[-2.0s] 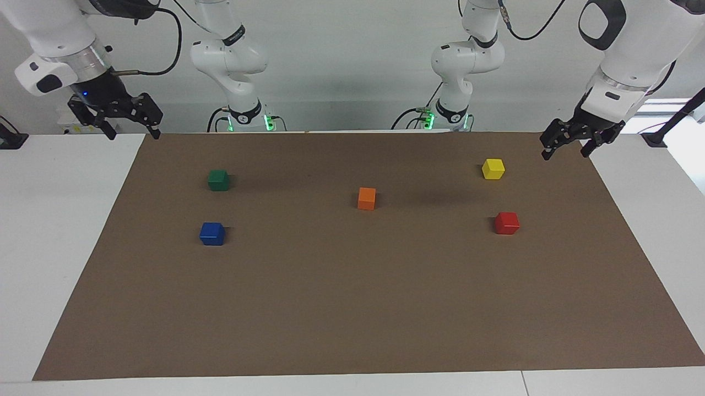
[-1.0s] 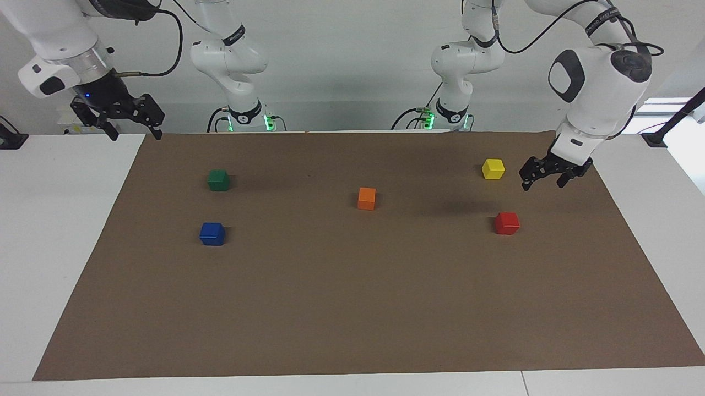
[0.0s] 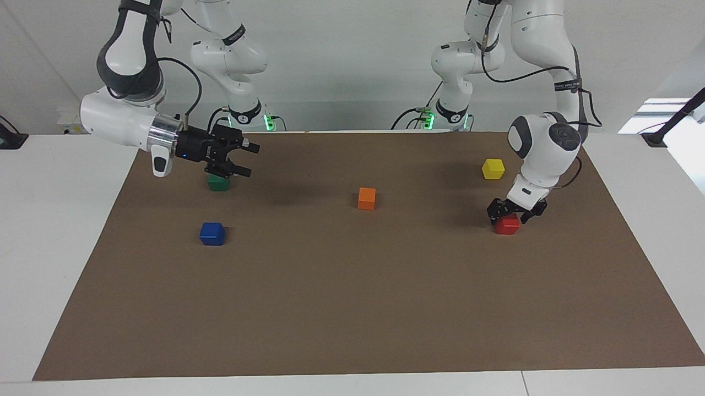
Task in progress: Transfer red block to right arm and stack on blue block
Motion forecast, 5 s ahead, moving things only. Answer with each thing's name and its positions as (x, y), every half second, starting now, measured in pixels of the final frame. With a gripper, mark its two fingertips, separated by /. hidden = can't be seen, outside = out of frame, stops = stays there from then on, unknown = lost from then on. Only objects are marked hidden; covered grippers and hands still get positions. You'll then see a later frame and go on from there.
red block: (507, 223) (507, 215) (470, 160) (417, 121) (393, 124) (377, 120) (376, 123) (377, 125) (379, 128) (376, 118) (370, 113)
robot's left gripper: (495, 222)/(523, 221) (499, 221)/(515, 218) (466, 170)/(478, 162) (413, 127)/(416, 113) (397, 136)/(391, 120) (375, 130)/(371, 115) (374, 134)/(371, 119) (375, 135)/(373, 120) (392, 137)/(388, 112) (472, 155)/(468, 134) (524, 156)/(541, 140)
robot's right gripper: (250, 173)/(258, 151) (292, 152)/(282, 126) (338, 132)/(314, 111) (361, 123)/(334, 106) (371, 133)/(344, 119) (386, 135)/(360, 119) (391, 129)/(370, 117) (389, 129)/(373, 119) (390, 133)/(375, 123) (390, 128)/(374, 117) (385, 120)/(370, 107)

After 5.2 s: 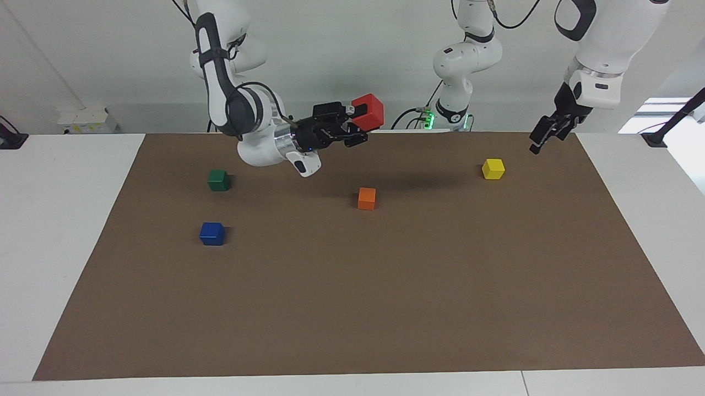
red block: (367, 112) (347, 132) (331, 144) (320, 152) (309, 160) (304, 162) (299, 164) (295, 166) (290, 168) (286, 169) (281, 170)
robot's left gripper: (535, 151)/(560, 137) (548, 161)/(580, 151) (532, 149)/(568, 145) stops
robot's right gripper: (380, 122)/(368, 108) (353, 143)/(356, 129) (309, 169)/(321, 159) (309, 169)/(321, 159) (304, 171)/(318, 162) (301, 172)/(315, 163) (301, 172)/(315, 163) (293, 175)/(308, 166) (289, 176)/(305, 167) (289, 176)/(305, 167) (276, 179)/(293, 171)

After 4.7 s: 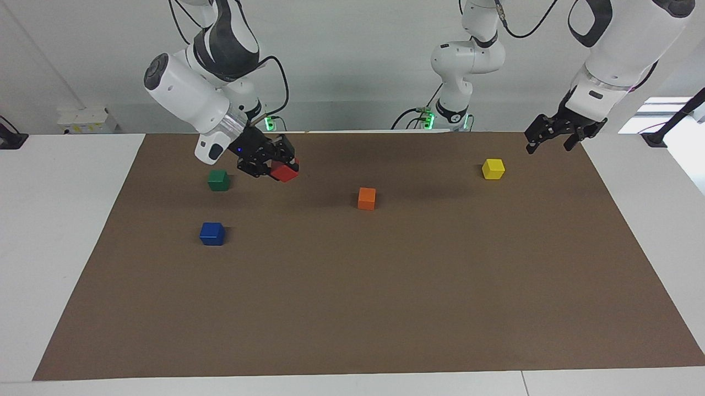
red block: (284, 169) (280, 170) (276, 171) (271, 172) (261, 173) (257, 174) (250, 167) (242, 160) (237, 161) (215, 167) (206, 183)
robot's right gripper: (280, 178)/(296, 170) (276, 179)/(293, 171) (276, 179)/(293, 171) (266, 180)/(284, 173) (261, 181)/(279, 174) (261, 181)/(279, 174) (251, 180)/(270, 175) (236, 167)/(253, 162) (230, 168)/(249, 163) (206, 173)/(227, 170) (189, 179)/(211, 179)

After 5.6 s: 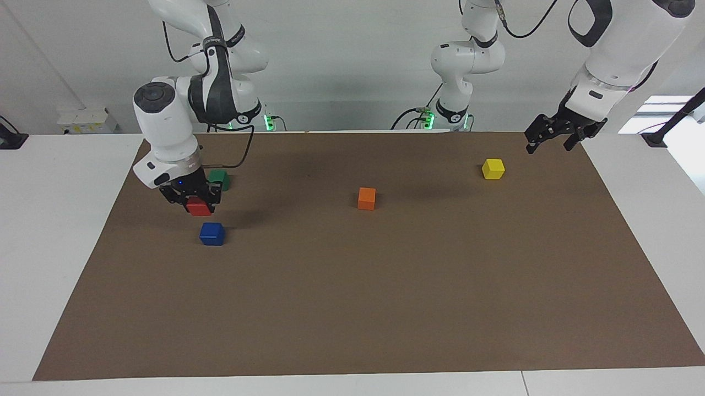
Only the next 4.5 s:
red block: (199, 205) (202, 223) (205, 228) stops
robot's right gripper: (190, 211)/(211, 211) (193, 230)/(213, 230) (196, 235)/(216, 235) (195, 235)/(215, 235) (194, 235)/(214, 235) (195, 234)/(216, 235) (187, 233)/(219, 234) (157, 205)/(196, 205) (134, 146)/(176, 146) (134, 131)/(174, 131)

